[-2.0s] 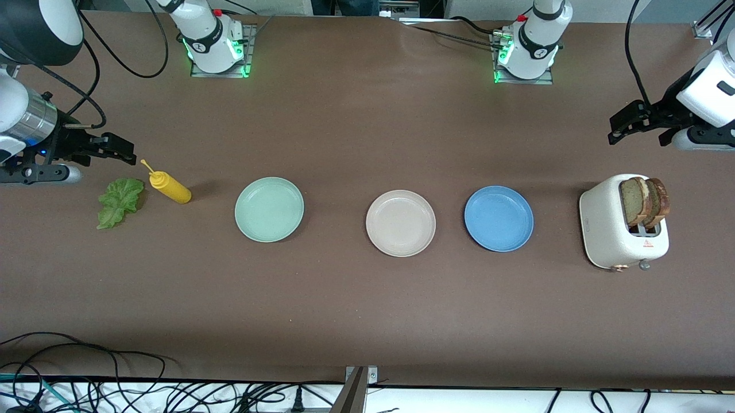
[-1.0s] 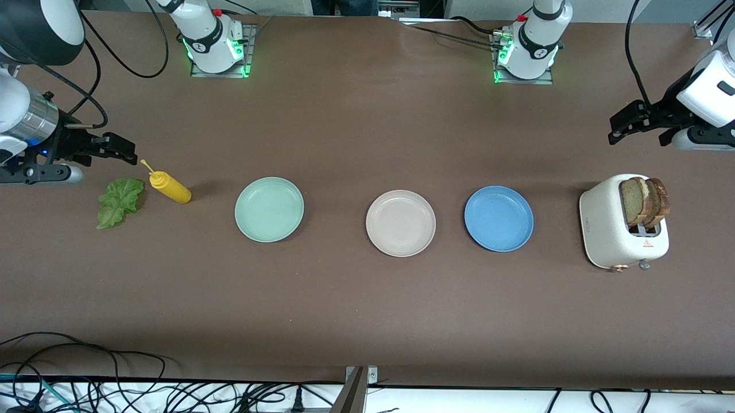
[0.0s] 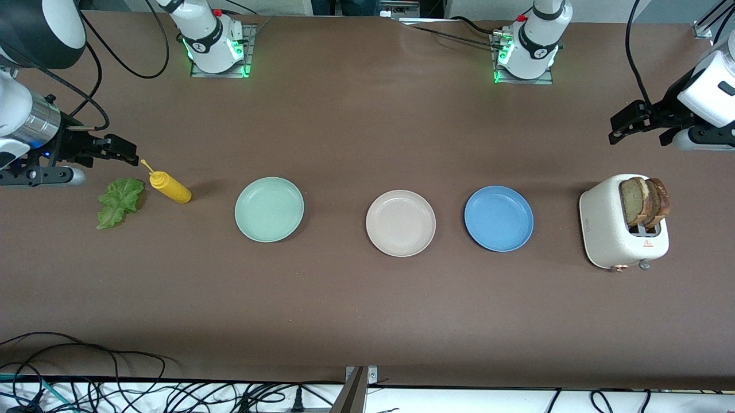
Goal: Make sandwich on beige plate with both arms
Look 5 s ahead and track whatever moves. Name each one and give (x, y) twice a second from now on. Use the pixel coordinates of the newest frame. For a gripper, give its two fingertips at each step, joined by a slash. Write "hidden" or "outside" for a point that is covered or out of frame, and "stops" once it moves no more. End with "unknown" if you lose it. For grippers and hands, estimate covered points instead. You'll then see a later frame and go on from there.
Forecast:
robot's left gripper: (612, 140)/(658, 141) (610, 137)/(657, 138) (610, 137)/(657, 138) (610, 136)/(656, 138) (610, 136)/(656, 138) (609, 136)/(656, 138) (609, 136)/(656, 138) (609, 136)/(656, 138) (609, 136)/(656, 138) (609, 143)/(655, 144) (631, 168)/(674, 166)
robot's right gripper: (92, 164)/(134, 162) (93, 163)/(135, 162) (93, 163)/(135, 162) (92, 163)/(134, 162) (92, 164)/(134, 162) (92, 164)/(134, 163) (88, 163)/(130, 162) (84, 164)/(125, 164) (84, 171)/(125, 171) (55, 173)/(97, 177) (68, 193)/(104, 199)

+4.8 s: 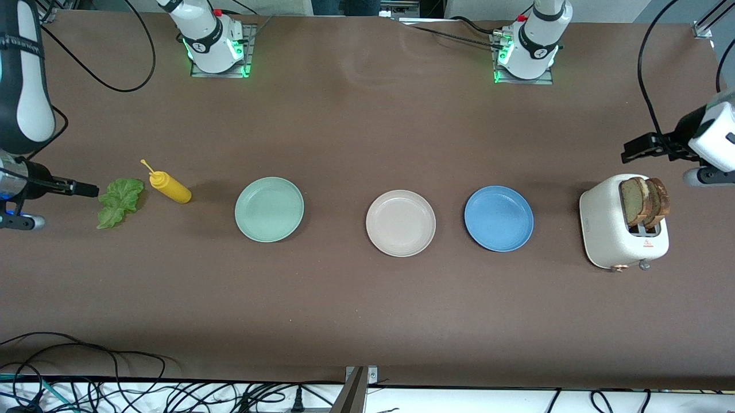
green lettuce leaf: (119, 202) (119, 202) (119, 202) (119, 202) (119, 202) (119, 202) (119, 202) (119, 202) (116, 202) (114, 203) (94, 199)
bread slice: (636, 201) (636, 201) (636, 201) (636, 201) (636, 201) (636, 201) (636, 201) (638, 201) (649, 193) (597, 189) (515, 184)
robot's left gripper: (624, 159)/(667, 157) (630, 190)/(670, 189) (618, 200)/(656, 199) (613, 200)/(651, 199) (615, 200)/(653, 199) (621, 199)/(657, 196) (622, 196)/(638, 194) (636, 194)/(641, 193) (658, 179)/(663, 178) (610, 175)/(615, 175) (519, 169)/(522, 170)
robot's right gripper: (57, 187)/(95, 193) (88, 191)/(122, 196) (94, 187)/(126, 192) (100, 189)/(132, 194) (99, 191)/(131, 195) (102, 193)/(133, 197) (106, 195)/(136, 199) (111, 197)/(133, 199) (116, 197)/(128, 198) (121, 198)/(123, 198) (99, 195)/(100, 195)

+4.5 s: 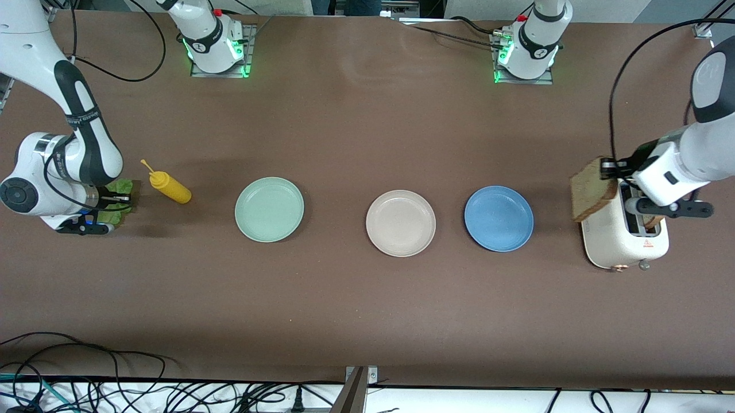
green lettuce leaf: (114, 203) (93, 199) (68, 195) (47, 192) (54, 194) (56, 191) (88, 194) (163, 190) (248, 192) (330, 196) (359, 198)
bread slice: (594, 189) (511, 184) (442, 194) (404, 217) (400, 220) stops
robot's left gripper: (606, 175)/(610, 175) (513, 169)/(517, 170) (446, 183)/(448, 184) (415, 213)/(417, 213) (412, 213)/(415, 215) (422, 214)/(434, 226) (458, 212)/(476, 229) (522, 222)/(548, 241) (585, 219)/(623, 240) (636, 204)/(682, 223) (665, 203)/(716, 216)
robot's right gripper: (121, 198)/(123, 198) (97, 194)/(99, 194) (64, 179)/(66, 179) (44, 176)/(46, 176) (52, 177)/(54, 177) (52, 175)/(54, 175) (82, 177)/(83, 177) (164, 174)/(165, 175) (260, 177)/(261, 177) (336, 185)/(338, 186) (370, 190)/(371, 191)

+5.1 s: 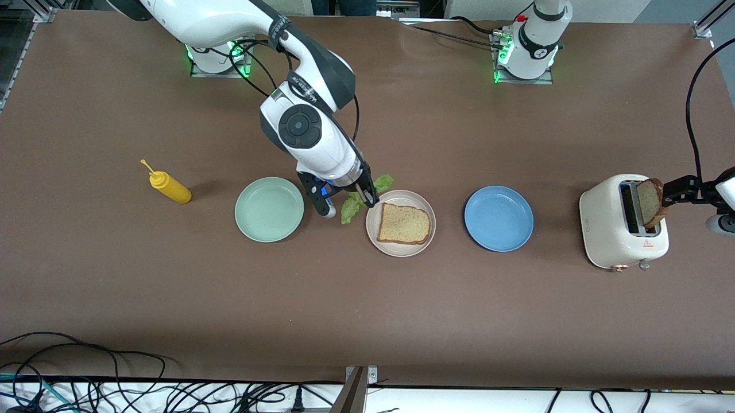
green lettuce leaf: (364, 198) (383, 205) (390, 207) (397, 208) (401, 210) (402, 211) (403, 213) stops
robot's left gripper: (665, 202)/(716, 213) (665, 202)/(715, 211) (664, 202)/(714, 211) (664, 202)/(714, 211) (652, 198)/(698, 202) (646, 193)/(691, 194) stops
robot's right gripper: (371, 192)/(372, 193) (390, 200)/(390, 201) (405, 207)/(405, 209) (407, 208)/(407, 210) (405, 208)/(405, 210) (403, 209)/(403, 210) (403, 203)/(403, 217) (402, 199)/(404, 221) (401, 205)/(403, 228) (363, 207)/(374, 231) (282, 186)/(310, 209)

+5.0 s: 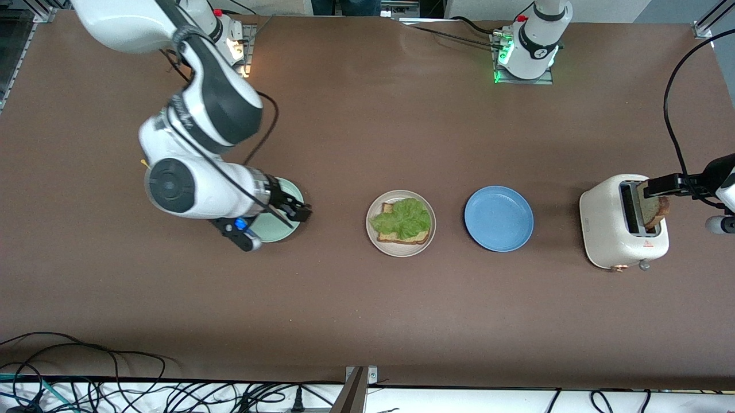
robot's left gripper: (646, 193)/(690, 194) (646, 193)/(690, 194) (646, 192)/(691, 194) (646, 192)/(691, 194) (646, 192)/(690, 194) (657, 206)/(697, 205) (651, 213)/(690, 212) (652, 218)/(691, 217) (641, 208)/(675, 206) (650, 194)/(659, 193) (654, 189)/(658, 189)
robot's right gripper: (278, 185)/(307, 208) (177, 179)/(218, 187) (88, 175)/(132, 171) (74, 172)/(115, 165) (84, 173)/(114, 158) (100, 188)/(121, 164) (118, 205)/(132, 176) (132, 215)/(142, 184) (147, 210)/(152, 180) (151, 202)/(154, 172) (162, 200)/(163, 170)

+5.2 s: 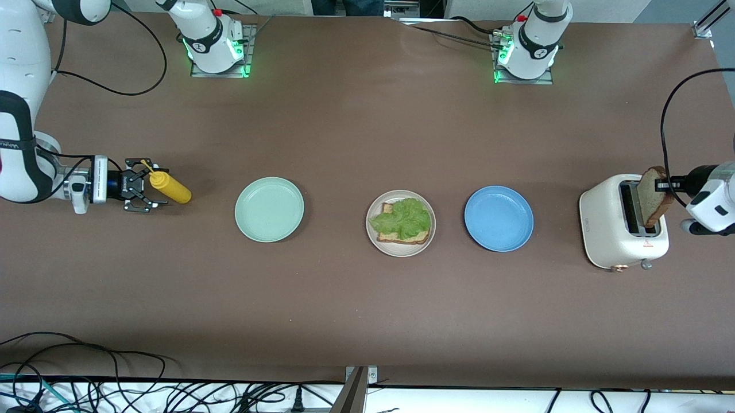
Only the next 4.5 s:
yellow mustard bottle: (169, 186) (174, 190) (190, 206) (228, 212) (278, 206) (321, 194) (347, 189) (341, 195) (324, 203) (296, 210)
bread slice: (655, 196) (652, 181) (649, 176) (643, 175) (641, 173) stops
robot's left gripper: (657, 183)/(660, 182) (663, 164)/(667, 164) (658, 155)/(662, 155) (654, 155)/(659, 155) stops
robot's right gripper: (168, 201)/(168, 171) (177, 199)/(177, 185) (189, 214)/(189, 205) (224, 218)/(225, 215) (270, 211)/(271, 208) (321, 193)/(321, 191) (343, 194)/(344, 192) (347, 198)/(347, 196) (343, 205)/(343, 203) (293, 213)/(293, 210)

